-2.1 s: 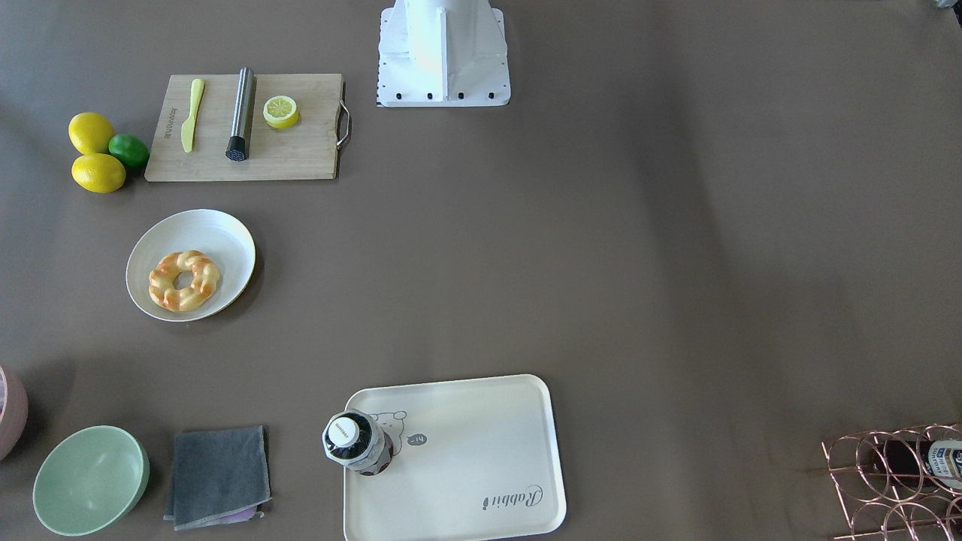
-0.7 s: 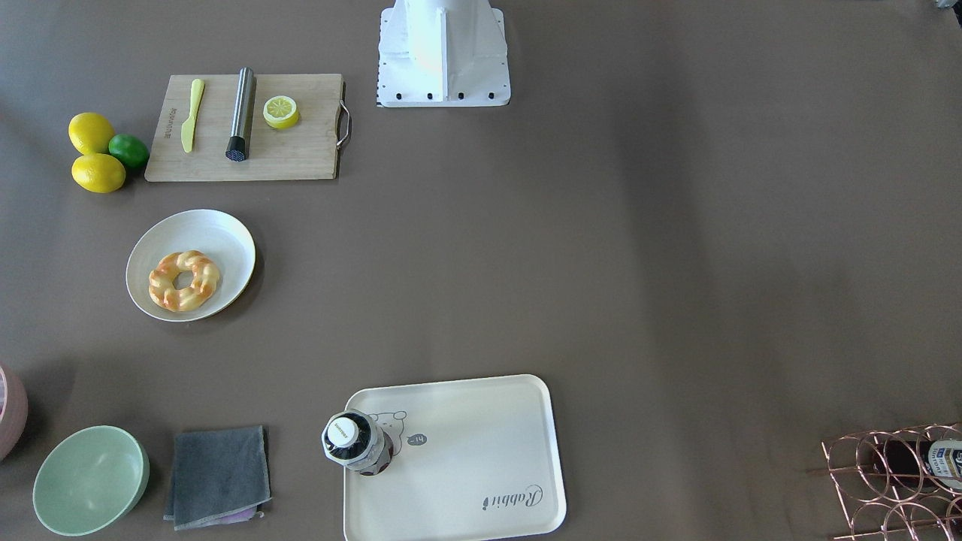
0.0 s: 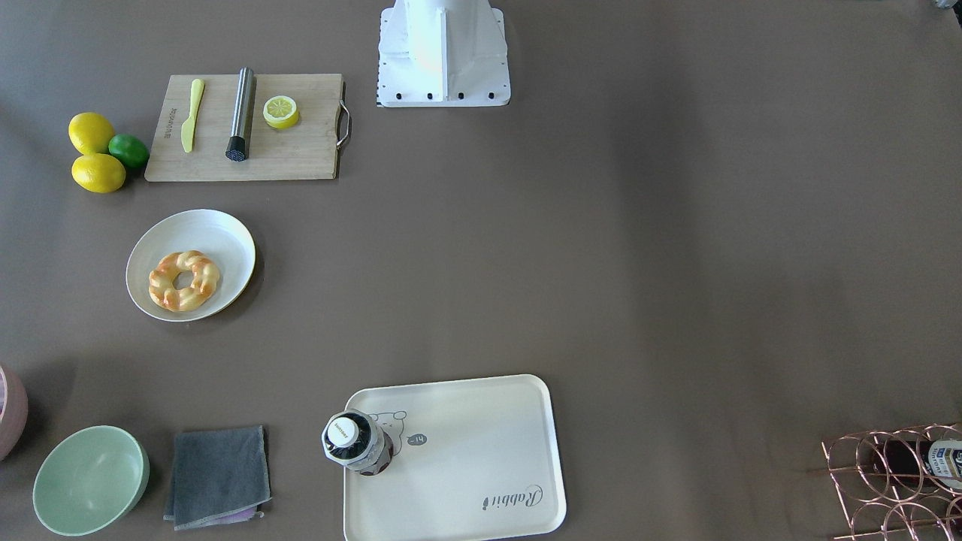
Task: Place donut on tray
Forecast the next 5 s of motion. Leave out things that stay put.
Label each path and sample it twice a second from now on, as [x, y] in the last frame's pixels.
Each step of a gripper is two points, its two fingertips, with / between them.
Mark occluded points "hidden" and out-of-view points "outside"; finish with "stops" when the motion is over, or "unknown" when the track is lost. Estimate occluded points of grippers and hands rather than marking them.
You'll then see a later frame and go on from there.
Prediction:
white plate: [191, 264] [191, 264] [191, 264] [191, 264] [191, 264] [191, 264] [191, 264] [193, 263] [228, 247] [285, 224] [339, 210]
golden twisted donut: [183, 281] [183, 281] [183, 281] [183, 281] [183, 281] [183, 281] [183, 281] [186, 279] [221, 264] [277, 242] [331, 229]
robot's left gripper: outside outside outside outside outside outside outside outside outside [909, 175]/[854, 159] [696, 193]/[642, 180]
robot's right gripper: outside outside outside [6, 231]/outside [91, 259]/[50, 259] [136, 260]/[97, 261] [157, 260]/[122, 261] [144, 258]/[142, 258] [168, 250]/[167, 250] [223, 222]/[221, 222] [297, 214]/[295, 214]

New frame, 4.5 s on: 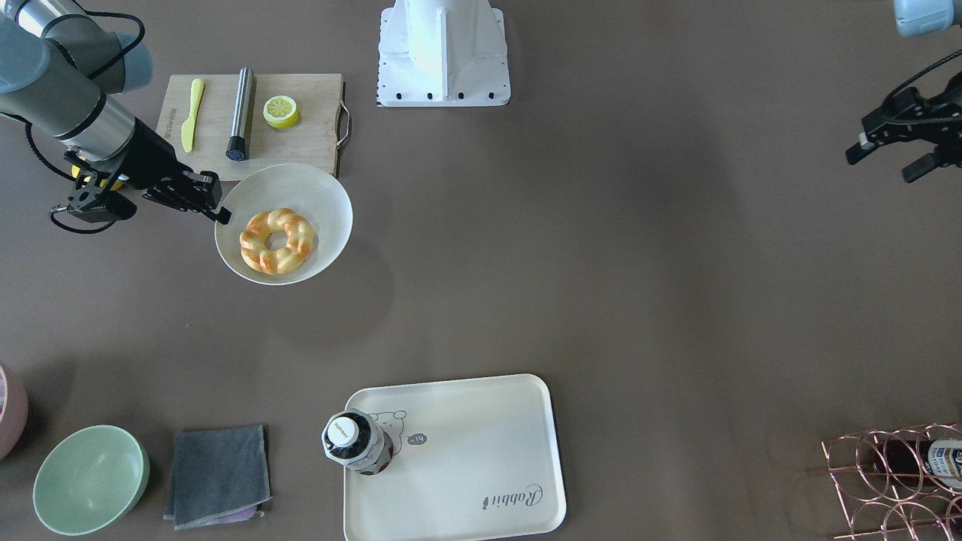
white plate: [284, 224] [338, 210] [393, 197] [442, 185] [447, 183] [451, 181] [463, 206] [483, 264] [486, 349] [486, 423] [487, 451]
golden twisted donut: [277, 242] [330, 229] [384, 216] [433, 204] [438, 201] [442, 198] [453, 222] [470, 279] [474, 364] [475, 438] [475, 467]
robot's left gripper: [910, 175]/[855, 159] [698, 193]/[643, 180] [578, 177]/[530, 171] [542, 176]/[501, 171] [528, 175]/[504, 173] [517, 177]/[515, 177] [520, 185]/[518, 185] [544, 241]/[542, 241] [549, 334]/[547, 334] [539, 392]/[538, 393] [540, 415]/[538, 416]
robot's right gripper: [222, 222]/[221, 222] [297, 214]/[295, 214] [360, 197]/[358, 198] [377, 180]/[374, 181] [384, 176]/[382, 176] [388, 170]/[386, 171] [397, 167]/[373, 171] [348, 179]/[295, 181] [259, 204]/[204, 205] [193, 221]/[134, 223] [171, 222]/[112, 225]

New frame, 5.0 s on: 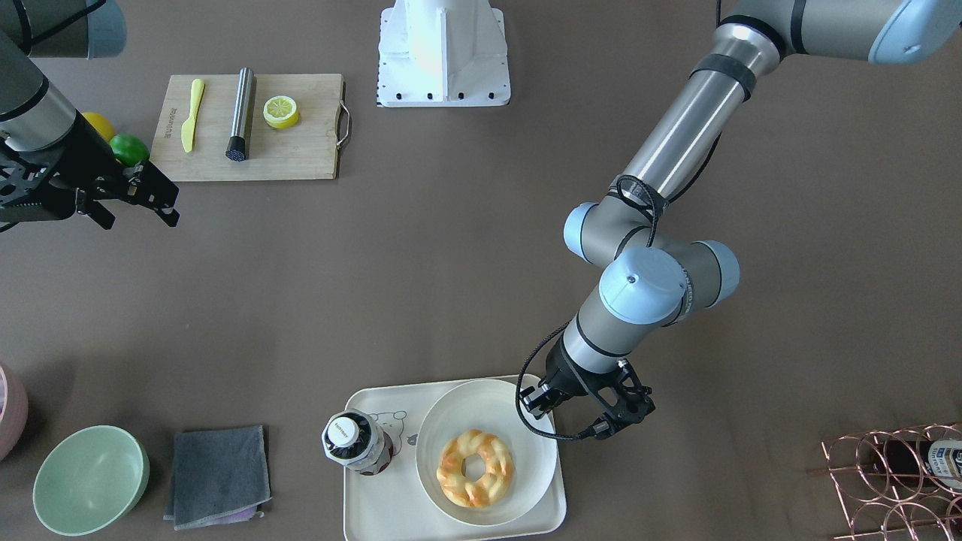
robot's left gripper: [540, 415]/[538, 416] [539, 417]/[531, 420] [594, 357]/[546, 367] [715, 275]/[660, 270] [888, 212]/[822, 200] outside/[902, 165] outside/[916, 156] outside/[925, 148] outside/[926, 147] outside/[927, 149] outside/[935, 147]
robot's right gripper: [171, 222]/[111, 225] [154, 224]/[93, 228] [99, 232]/[36, 237] outside outside outside outside outside outside outside outside

